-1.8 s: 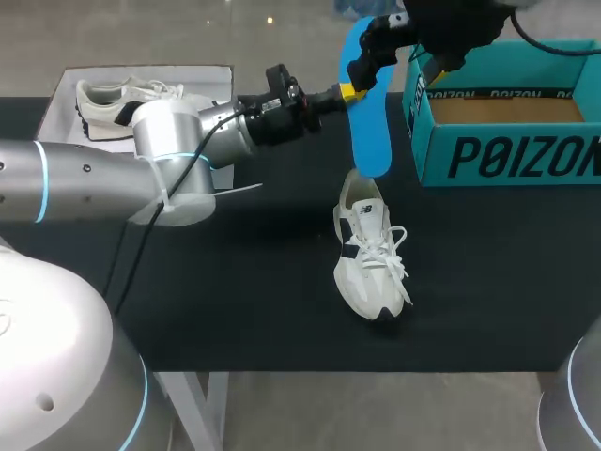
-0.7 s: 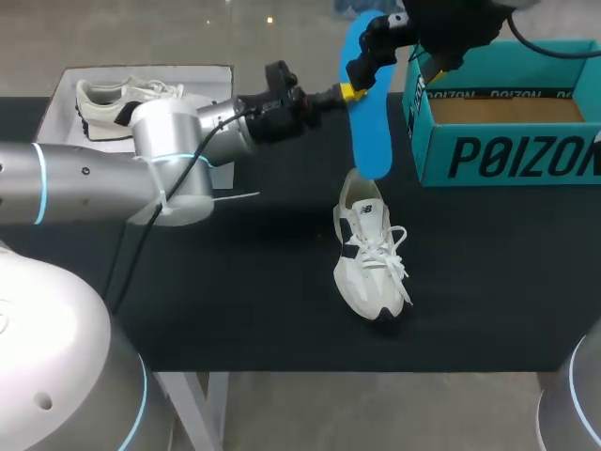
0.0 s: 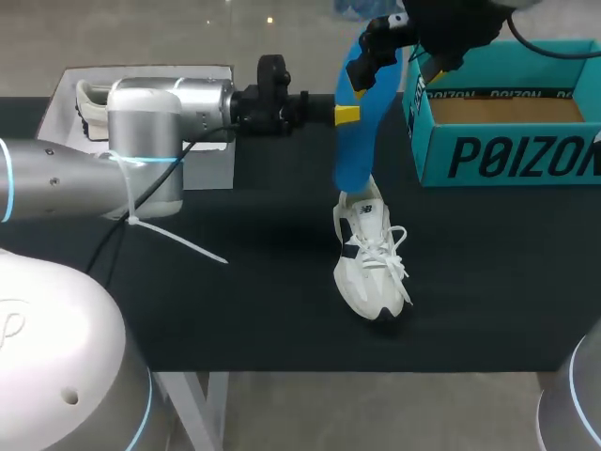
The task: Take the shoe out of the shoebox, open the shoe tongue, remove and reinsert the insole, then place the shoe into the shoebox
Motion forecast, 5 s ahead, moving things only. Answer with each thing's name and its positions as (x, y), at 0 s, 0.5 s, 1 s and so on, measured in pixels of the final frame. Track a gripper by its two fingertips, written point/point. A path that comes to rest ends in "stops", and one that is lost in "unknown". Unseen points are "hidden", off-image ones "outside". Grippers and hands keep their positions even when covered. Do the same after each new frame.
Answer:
black and blue insole: (364, 108) (369, 106) (369, 106) (377, 104) (378, 114) (379, 124) (380, 134) (363, 151) (353, 133) (353, 126) (354, 124)
robot's left gripper: (360, 112)/(359, 113) (361, 110)/(361, 112) (361, 111)/(361, 112) (364, 110)/(364, 112) (360, 120)/(360, 122) (358, 126)/(358, 129) (367, 129)/(367, 132) (356, 147)/(356, 149) (343, 128)/(343, 129) (348, 120)/(347, 121) (347, 119)/(347, 121)
robot's right gripper: (356, 93)/(419, 80) (356, 93)/(419, 80) (356, 93)/(419, 80) (356, 93)/(419, 80) (356, 93)/(419, 80) (356, 93)/(419, 80) (356, 93)/(419, 80) (356, 93)/(419, 80) (356, 93)/(419, 80) (356, 93)/(419, 80) (362, 78)/(423, 74)

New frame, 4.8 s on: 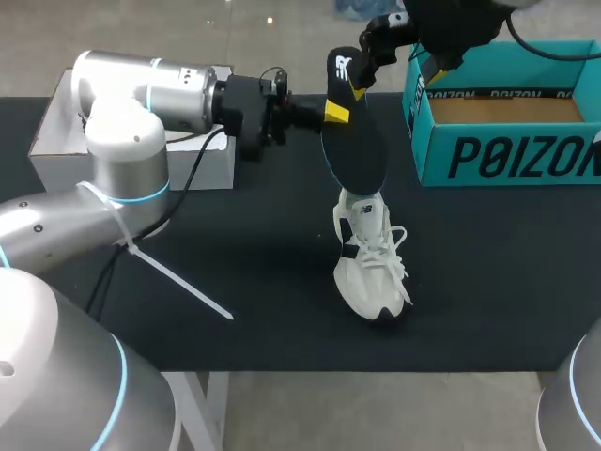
robot's left gripper: (347, 120)/(347, 121) (348, 119)/(347, 121) (348, 119)/(347, 121) (348, 120)/(347, 121) (348, 120)/(347, 121) (348, 120)/(347, 121) (348, 120)/(347, 121) (347, 119)/(347, 121) (348, 117)/(346, 124) (331, 115)/(318, 155) (277, 140)/(254, 189)
robot's right gripper: (356, 92)/(418, 79) (381, 93)/(435, 100) (390, 120)/(430, 129) (391, 114)/(413, 127) (381, 102)/(392, 117) (364, 108)/(373, 122) (356, 116)/(365, 129) (358, 122)/(359, 124) (358, 122)/(359, 122) (365, 119)/(366, 120) (367, 119)/(368, 120)

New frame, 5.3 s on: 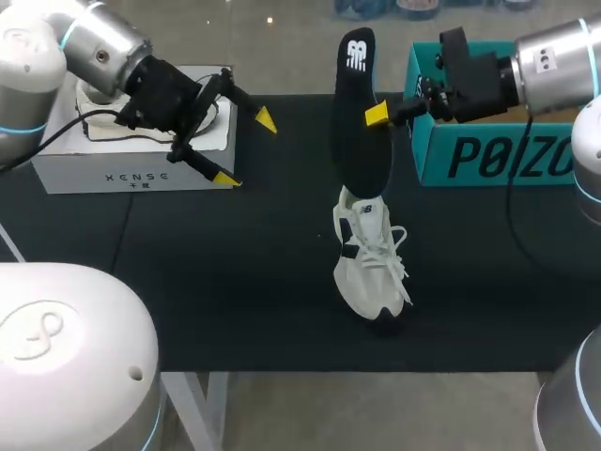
robot's left gripper: (273, 135)/(241, 182) (276, 132)/(241, 177) (276, 133)/(242, 178) (276, 133)/(241, 178) (276, 133)/(241, 178) (250, 146)/(212, 186) (224, 169)/(190, 207) (213, 167)/(188, 209) stops
robot's right gripper: (367, 119)/(368, 120) (367, 123)/(368, 124) (367, 123)/(368, 124) (367, 123)/(368, 124) (367, 123)/(368, 124) (367, 123)/(368, 124) (367, 123)/(368, 124) (367, 123)/(368, 124) (373, 125)/(374, 126) (371, 121)/(371, 121) (366, 132)/(367, 132)

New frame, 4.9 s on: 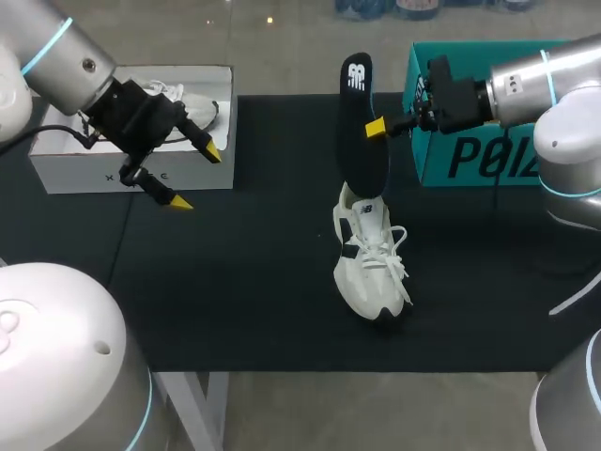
black and blue insole: (362, 128) (362, 125) (360, 119) (362, 125) (362, 144) (362, 166) (361, 185) (360, 190) (360, 190) (360, 191) (360, 206)
robot's right gripper: (367, 132)/(367, 132) (367, 132)/(368, 132) (366, 124)/(366, 124) (367, 129)/(367, 129) (371, 150)/(372, 150) (369, 173)/(370, 173) (367, 194)/(368, 194) (362, 206)/(365, 206) (356, 177)/(365, 176) (361, 170)/(361, 170) (363, 184)/(363, 184)

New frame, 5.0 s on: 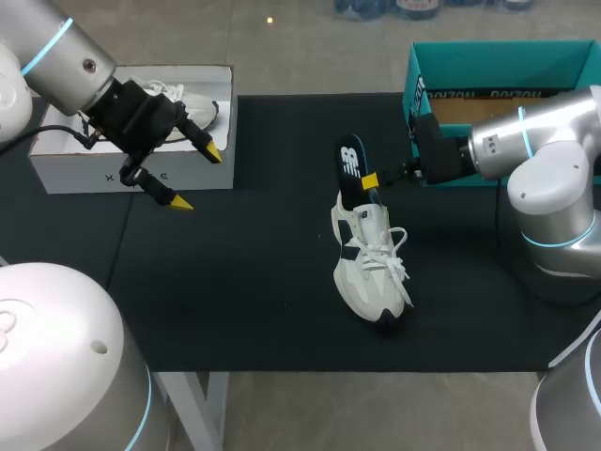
black and blue insole: (360, 206) (364, 228) (366, 234) (365, 236) (367, 243) (368, 247) (368, 248) stops
robot's right gripper: (363, 184)/(363, 184) (368, 208)/(369, 208) (365, 204)/(371, 204) (365, 182)/(371, 182) (367, 194)/(367, 194) (368, 215)/(369, 215) (361, 196)/(369, 196) (366, 204)/(367, 204) (365, 211)/(368, 211) (359, 190)/(379, 189) (360, 183)/(390, 186)

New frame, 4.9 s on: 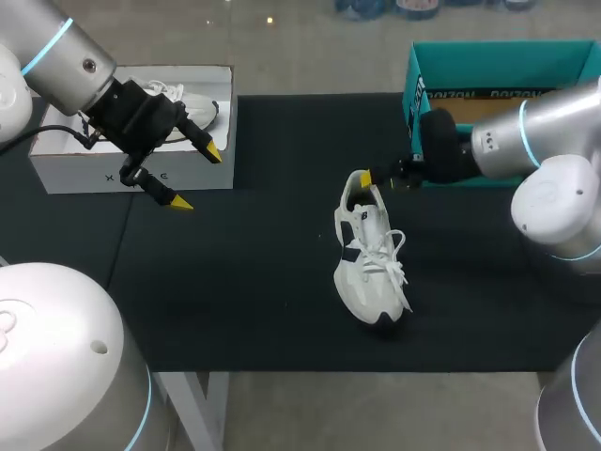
robot's right gripper: (362, 182)/(390, 184) (348, 190)/(385, 193) (348, 184)/(389, 185) (361, 191)/(371, 190) (362, 206)/(362, 206) (358, 227)/(358, 227) (360, 212)/(361, 212) (362, 227)/(362, 227) (365, 216)/(365, 216) (366, 223)/(368, 223) (343, 217)/(375, 213)

